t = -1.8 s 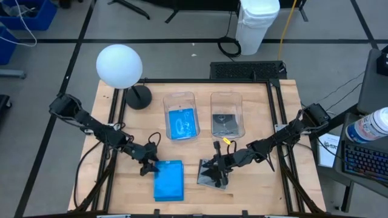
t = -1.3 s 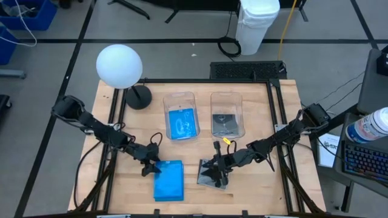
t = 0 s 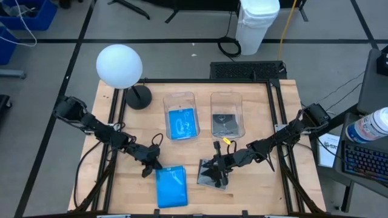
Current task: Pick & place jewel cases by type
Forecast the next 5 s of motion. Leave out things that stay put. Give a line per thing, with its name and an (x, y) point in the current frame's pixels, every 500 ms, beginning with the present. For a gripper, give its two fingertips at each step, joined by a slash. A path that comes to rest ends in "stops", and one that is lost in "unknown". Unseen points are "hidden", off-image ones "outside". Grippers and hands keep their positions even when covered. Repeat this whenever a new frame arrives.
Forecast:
blue plastic disc case: (171, 186) (170, 187) (170, 187) (170, 187) (170, 187) (168, 185) (166, 183) (164, 180) (163, 180) (162, 179) (161, 177)
blue plastic disc case: (172, 188) (172, 188) (172, 188) (172, 188) (172, 188) (171, 187) (169, 184) (167, 182) stops
robot's left gripper: (161, 169)/(161, 169) (160, 169)/(159, 170) (160, 165)/(160, 166) (160, 165)/(160, 166) (160, 164)/(160, 165) (161, 163)/(161, 164) (160, 164)/(159, 164) (157, 166)/(157, 166) (154, 162)/(153, 166) (152, 157)/(151, 166) (146, 158)/(147, 167)
robot's right gripper: (201, 166)/(201, 166) (202, 167)/(202, 167) (195, 201)/(195, 201) (181, 211)/(181, 211) (185, 213)/(185, 213) (182, 203)/(182, 203) (181, 201)/(181, 201) (178, 197)/(178, 197) (177, 194)/(177, 194) (176, 192)/(176, 192) (174, 189)/(174, 189)

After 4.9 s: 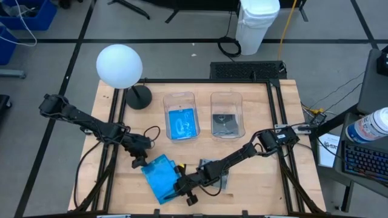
blue plastic disc case: (161, 177) (161, 176) (161, 175) (161, 176) (162, 177) (167, 168) (166, 153) (171, 128) (175, 111) (176, 110) (181, 112)
blue plastic disc case: (166, 182) (166, 181) (166, 181) (166, 182) (167, 183) (170, 174) stops
robot's left gripper: (147, 158)/(147, 167) (147, 160)/(148, 168) (150, 163)/(150, 172) (152, 164)/(152, 167) (154, 165)/(153, 167) (155, 160)/(154, 163) (154, 149)/(153, 151) (156, 123)/(156, 125) (164, 102)/(164, 104) (171, 100)/(171, 102) (172, 104)/(172, 106)
robot's right gripper: (174, 189)/(174, 189) (174, 189)/(174, 189) (174, 186)/(174, 186) (175, 187)/(175, 187) (176, 188)/(176, 188) (182, 187)/(182, 187) (201, 184)/(201, 184) (209, 180)/(209, 180) (210, 173)/(210, 173) (214, 173)/(214, 173) (214, 173)/(214, 173)

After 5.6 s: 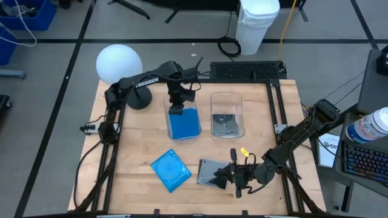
robot's left gripper: (178, 115)/(178, 116) (176, 110)/(176, 113) (175, 105)/(174, 111) (171, 105)/(169, 110) (154, 127)/(154, 127) (170, 164)/(170, 164) (181, 175)/(181, 176) (196, 176)/(196, 176) (200, 167)/(200, 168) stops
robot's right gripper: (214, 173)/(214, 173) (214, 174)/(214, 174) (214, 174)/(214, 174) (214, 174)/(214, 174) (212, 169)/(212, 169) (212, 167)/(212, 167) (211, 163)/(211, 163) (222, 165)/(222, 165) (239, 174)/(239, 174) stops

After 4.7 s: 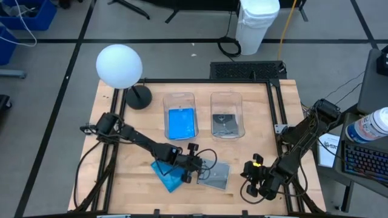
robot's left gripper: (200, 164)/(200, 164) (202, 166)/(202, 166) (203, 166)/(203, 167) (198, 163)/(198, 163) (193, 177)/(193, 177) (193, 187)/(193, 187) (193, 187)/(193, 188) (197, 186)/(196, 187) (196, 185)/(196, 186) (194, 187)/(194, 187) (197, 189)/(197, 189)
robot's right gripper: (240, 175)/(240, 175) (240, 175)/(240, 175) (240, 174)/(240, 174) (242, 167)/(244, 163) (235, 164)/(238, 157) (233, 164)/(236, 158) (234, 167)/(236, 164) (235, 165)/(237, 162) (232, 167)/(234, 164) stops

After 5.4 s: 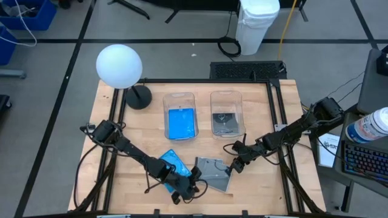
black CD jewel case: (213, 174) (213, 174) (213, 174) (213, 174) (213, 173) (214, 171) (215, 171) (215, 171) (218, 172) (221, 174) (222, 174)
robot's left gripper: (199, 191)/(199, 191) (203, 191)/(203, 191) (204, 186)/(204, 187) (204, 185)/(204, 185) (205, 184)/(205, 184) (207, 181)/(207, 181) (207, 181)/(207, 181) (208, 180)/(208, 180) (209, 178)/(209, 179) (209, 178)/(209, 179) (198, 182)/(198, 183)
robot's right gripper: (230, 167)/(232, 164) (229, 166)/(232, 163) (229, 166)/(232, 163) (228, 168)/(231, 164) (229, 170)/(231, 166) (230, 173)/(232, 169) (234, 174)/(237, 171) (231, 173)/(234, 170) (227, 179)/(228, 176) (226, 177)/(226, 177) (228, 180)/(228, 180)

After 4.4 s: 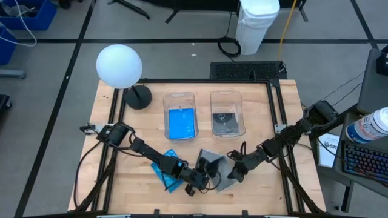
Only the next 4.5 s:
black CD jewel case: (221, 174) (222, 175) (220, 168) (225, 145) (230, 121) (233, 103) (229, 107) (226, 111) (226, 116) (226, 121)
robot's left gripper: (209, 178)/(209, 179) (202, 182)/(202, 183) (182, 170)/(182, 170) (167, 155)/(167, 156) (168, 151)/(168, 153) (169, 149)/(169, 150) stops
robot's right gripper: (227, 178)/(227, 176) (227, 179)/(227, 179) (228, 173)/(228, 172) (230, 140)/(230, 140) (246, 103)/(246, 103) (243, 101)/(243, 101) (238, 104)/(238, 104) (234, 109)/(234, 109) (235, 115)/(235, 115) (233, 117)/(232, 117)

